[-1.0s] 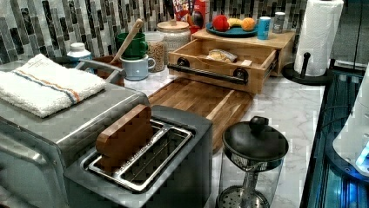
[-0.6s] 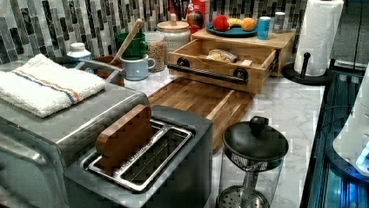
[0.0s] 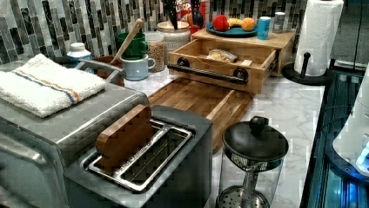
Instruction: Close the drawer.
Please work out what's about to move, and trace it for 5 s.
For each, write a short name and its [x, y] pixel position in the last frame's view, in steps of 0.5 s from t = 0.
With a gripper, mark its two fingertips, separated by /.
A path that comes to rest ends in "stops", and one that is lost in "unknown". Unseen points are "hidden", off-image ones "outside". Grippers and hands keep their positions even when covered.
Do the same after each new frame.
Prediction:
wooden drawer with black handle: [223, 64] [223, 64] [223, 64] [223, 64] [223, 64] [223, 64] [224, 64] [225, 63] [227, 61] [232, 56] [237, 52]
black robot gripper: [175, 30]/[178, 29] [174, 51]/[179, 47] [176, 67]/[179, 65] [187, 77]/[190, 75] [192, 82]/[194, 80] [193, 84]/[195, 82] [198, 85]/[200, 83] [203, 85]/[205, 83] [208, 83]/[210, 81] [214, 75]/[215, 73] [219, 68]/[221, 66]

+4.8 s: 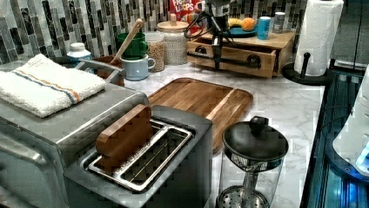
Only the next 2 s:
black robot gripper: [217, 71]/[219, 69] [223, 64]/[224, 63] stops

